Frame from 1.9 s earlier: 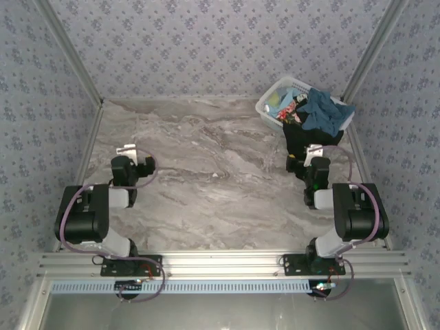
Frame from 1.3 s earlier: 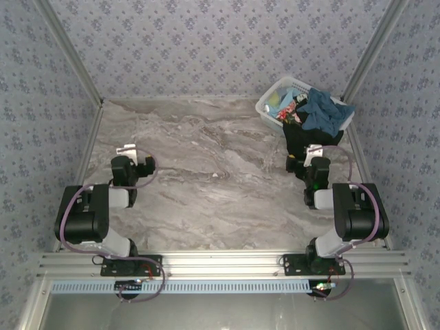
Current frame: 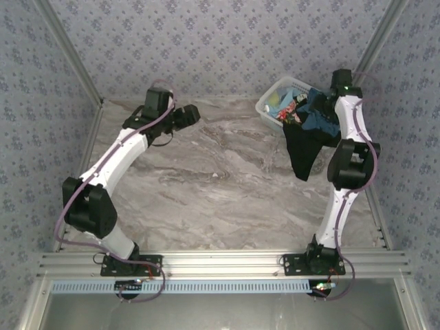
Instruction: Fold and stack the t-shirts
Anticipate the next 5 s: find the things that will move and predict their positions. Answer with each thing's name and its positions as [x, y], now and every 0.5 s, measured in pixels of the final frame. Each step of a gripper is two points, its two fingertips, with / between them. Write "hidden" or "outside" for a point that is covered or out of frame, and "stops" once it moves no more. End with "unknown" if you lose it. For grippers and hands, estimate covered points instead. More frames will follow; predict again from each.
blue t-shirt: [324, 113] [324, 113] [322, 107] [294, 81] [203, 140] [217, 166] [224, 180] [223, 181] [214, 177] [204, 172] [206, 162]
robot's left gripper: [179, 122]/[195, 114] [182, 124]/[197, 117] [179, 127]/[193, 121] [161, 129]/[176, 122] [133, 138]/[149, 128] [176, 159]/[190, 153] [225, 163]/[242, 160] [240, 154]/[241, 154] [223, 118]/[223, 118] [201, 103]/[202, 103] [193, 99]/[193, 99]
robot's right gripper: [314, 109]/[330, 118] [316, 116]/[322, 119] [327, 94]/[328, 95] [294, 33]/[295, 33] [231, 119]/[231, 120] [260, 167]/[270, 170] [273, 179]/[283, 183] [278, 180]/[287, 185] [265, 178]/[275, 181] [225, 177]/[237, 181] [223, 175]/[231, 178]

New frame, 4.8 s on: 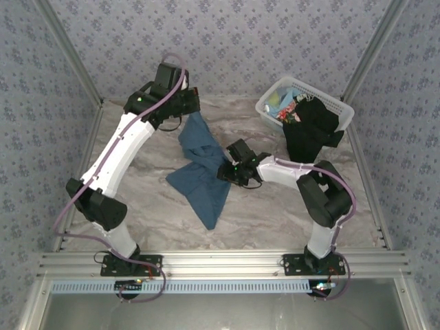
blue t-shirt: [203, 172] [212, 144] [221, 115] [229, 89] [221, 115] [213, 144] [208, 159] [207, 160] [203, 167] stops
robot's left gripper: [194, 101]/[195, 101] [189, 98]/[189, 98] [151, 48]/[151, 47] [118, 34]/[118, 33] [125, 114]/[125, 114] [164, 140]/[173, 135] [204, 192]/[219, 191] [211, 183]/[212, 183] [197, 188]/[198, 188] [178, 180]/[189, 181] [175, 212]/[186, 202]
robot's right gripper: [220, 177]/[229, 180] [231, 167]/[231, 167] [257, 93]/[257, 94] [286, 65]/[287, 65] [241, 155]/[242, 155] [236, 154]/[236, 155] [240, 145]/[240, 145] [243, 145]/[243, 145] [247, 147]/[248, 147] [243, 169]/[244, 169] [246, 167]/[253, 168]

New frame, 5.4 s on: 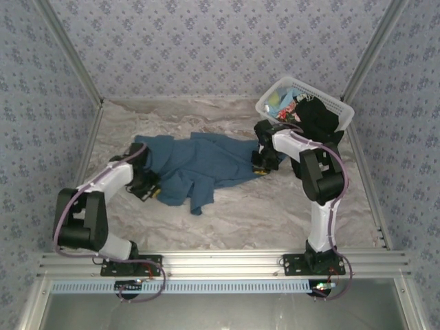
blue t-shirt: [201, 166] [201, 163] [203, 157] [203, 158] [202, 158] [203, 158] [204, 157] [204, 157] [203, 157] [195, 167] [189, 174]
robot's left gripper: [156, 193]/[157, 193] [148, 157]/[148, 156] [157, 155]/[166, 151] [158, 190]/[164, 186] [164, 190]/[170, 185] [172, 196]/[177, 192] [202, 195]/[211, 192] [199, 204]/[211, 204] [203, 199]/[203, 199] [131, 201]/[131, 200] [120, 200]/[120, 199]
robot's right gripper: [257, 173]/[260, 173] [265, 169]/[267, 169] [240, 165]/[251, 164] [208, 188]/[218, 185] [213, 185]/[214, 185] [225, 167]/[225, 167] [233, 169]/[242, 170] [258, 156]/[269, 159] [263, 162]/[273, 164] [274, 162]/[284, 164] [264, 194]/[275, 195]

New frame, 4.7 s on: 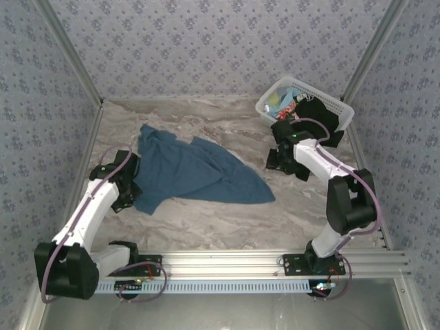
blue t-shirt: [190, 173] [188, 175] [188, 175] [183, 159] [175, 145] [170, 143] [176, 131] [182, 132] [188, 136] [189, 148] [192, 155]
robot's left gripper: [125, 202]/[126, 202] [120, 200]/[120, 199] [122, 200]/[122, 199] [123, 186]/[124, 186] [94, 118]/[94, 118] [49, 71]/[49, 71] [87, 48]/[87, 48] [49, 42]/[49, 42] [144, 188]/[144, 188] [156, 212]/[156, 212] [149, 226]/[149, 226]
robot's right gripper: [272, 167]/[283, 169] [262, 200]/[274, 201] [263, 207]/[272, 207] [262, 190]/[263, 190] [266, 112]/[266, 112] [290, 90]/[291, 90] [254, 73]/[255, 73] [272, 43]/[272, 43] [256, 151]/[256, 151] [270, 181]/[270, 181] [279, 190]/[279, 190]

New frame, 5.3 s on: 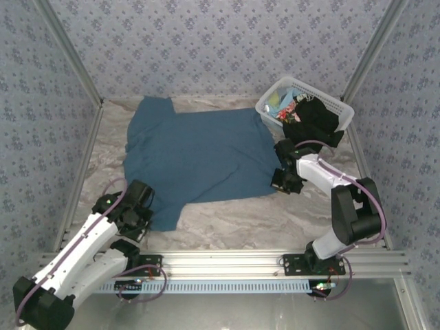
robot's left gripper: [146, 229]/[146, 228] [160, 218]/[160, 218] [151, 219]/[161, 209] [150, 205]/[153, 200] [132, 192]/[135, 189] [125, 189]/[133, 182] [144, 239]/[151, 230] [150, 230]/[150, 229] [138, 227]/[138, 227] [138, 226]/[138, 225] [130, 229]/[131, 228]
robot's right gripper: [281, 191]/[282, 191] [286, 177]/[286, 177] [285, 179]/[291, 181] [278, 176]/[285, 178] [263, 175]/[269, 177] [264, 166]/[274, 168] [259, 170]/[272, 174] [268, 179]/[281, 184] [277, 185]/[286, 189] [279, 187]/[284, 189] [278, 192]/[278, 192]

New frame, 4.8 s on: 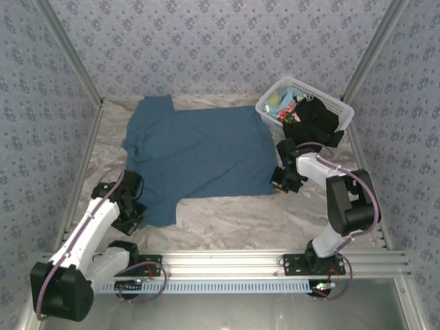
blue t-shirt: [190, 158] [191, 171] [191, 170] [191, 166] [190, 160] stops
robot's left gripper: [136, 226]/[136, 225] [125, 234]/[125, 234] [135, 194]/[135, 194] [134, 167]/[134, 167] [130, 156]/[131, 155] [131, 153]/[132, 153] [117, 156]/[129, 150] [116, 205]/[122, 194] [117, 208]/[122, 199] [118, 202]/[119, 202] [117, 202]/[117, 202]
robot's right gripper: [279, 189]/[280, 189] [281, 205]/[282, 205] [277, 200]/[277, 200] [275, 177]/[275, 177] [274, 171]/[275, 171] [273, 169]/[274, 169] [272, 162]/[283, 167] [266, 187]/[279, 192] [269, 189]/[279, 194] [278, 191]/[278, 191] [282, 187]/[283, 188]

